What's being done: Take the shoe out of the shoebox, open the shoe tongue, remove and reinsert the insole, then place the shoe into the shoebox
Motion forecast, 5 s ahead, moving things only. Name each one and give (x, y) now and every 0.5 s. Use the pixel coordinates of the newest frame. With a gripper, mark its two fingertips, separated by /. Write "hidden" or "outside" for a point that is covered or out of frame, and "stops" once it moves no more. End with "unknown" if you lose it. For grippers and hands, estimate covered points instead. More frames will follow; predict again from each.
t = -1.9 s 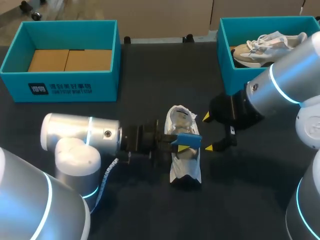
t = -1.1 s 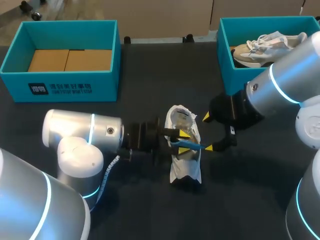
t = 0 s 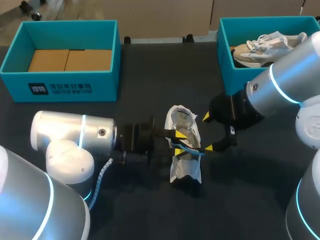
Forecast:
robot's left gripper: (186, 139)/(186, 150) (184, 149)/(184, 151) (184, 149)/(184, 151) (185, 147)/(184, 150) (187, 142)/(186, 154) (185, 150)/(185, 152) (182, 150)/(182, 152) (186, 142)/(185, 155) (186, 151)/(186, 153) (182, 150)/(182, 152) (184, 146)/(184, 153)

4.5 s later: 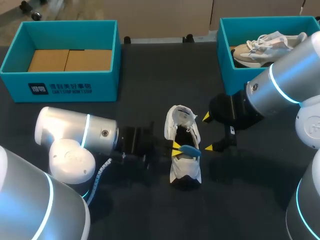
robot's left gripper: (182, 150)/(182, 152) (184, 146)/(184, 153) (187, 151)/(186, 155) (183, 151)/(183, 153) (186, 153)/(186, 154) (187, 153)/(187, 155) (184, 152)/(183, 154) (186, 146)/(184, 154) (187, 152)/(185, 157) (187, 156)/(187, 157) (187, 143)/(184, 156)

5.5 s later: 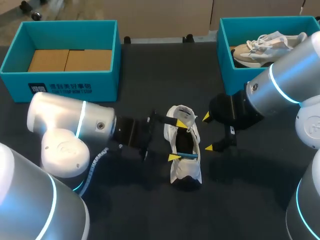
robot's left gripper: (186, 130)/(180, 155) (182, 122)/(174, 150) (179, 112)/(165, 140) (178, 110)/(162, 137) (175, 112)/(157, 137) (175, 110)/(152, 132) (178, 106)/(151, 122) (176, 105)/(148, 116) (178, 104)/(148, 114) (186, 119)/(155, 128) (190, 137)/(158, 143)
robot's right gripper: (208, 149)/(206, 124) (208, 149)/(206, 124) (208, 149)/(206, 124) (208, 149)/(206, 124) (210, 145)/(208, 119) (222, 138)/(220, 112) (236, 133)/(232, 106) (249, 128)/(245, 102) stops

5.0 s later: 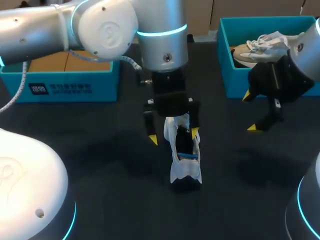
robot's left gripper: (190, 137)/(158, 143) (185, 138)/(171, 139) (180, 141)/(180, 141) (181, 146)/(181, 146) (183, 155)/(183, 155) (186, 156)/(185, 156) (186, 162)/(186, 162) (189, 167)/(189, 167) (186, 171)/(185, 171) (187, 174)/(186, 175) (185, 169)/(184, 169)

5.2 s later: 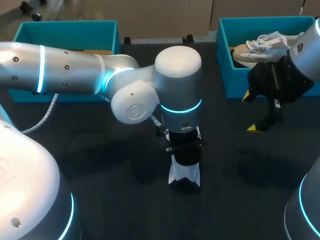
white sneaker: (185, 150) (185, 150) (185, 150) (185, 150) (185, 150) (184, 150) (184, 150) (184, 150) (182, 149) (180, 149) (178, 149)
blue and black insole: hidden hidden (185, 145) (185, 145) (185, 145) (184, 145) (184, 145) (184, 145) (181, 144) (178, 144) (175, 144)
robot's left gripper: (184, 166)/(184, 166) (185, 162)/(185, 162) (180, 158)/(180, 158) (182, 159)/(182, 159) (185, 158)/(184, 158) (184, 146)/(183, 146) (185, 139)/(180, 140) (194, 139)/(170, 142) (194, 136)/(168, 139) (196, 126)/(170, 128) (196, 120)/(169, 121)

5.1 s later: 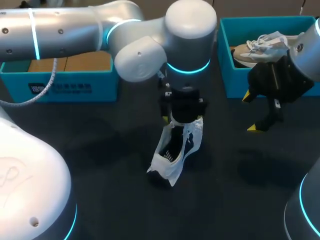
robot's left gripper: (195, 118)/(169, 119) (197, 107)/(173, 106) (189, 111)/(178, 110) (184, 120)/(176, 119) (183, 126)/(175, 125) (186, 126)/(178, 125) (177, 127)/(171, 125) (180, 130)/(172, 128) (179, 138)/(169, 136) (173, 130)/(155, 134) (166, 131)/(146, 147)

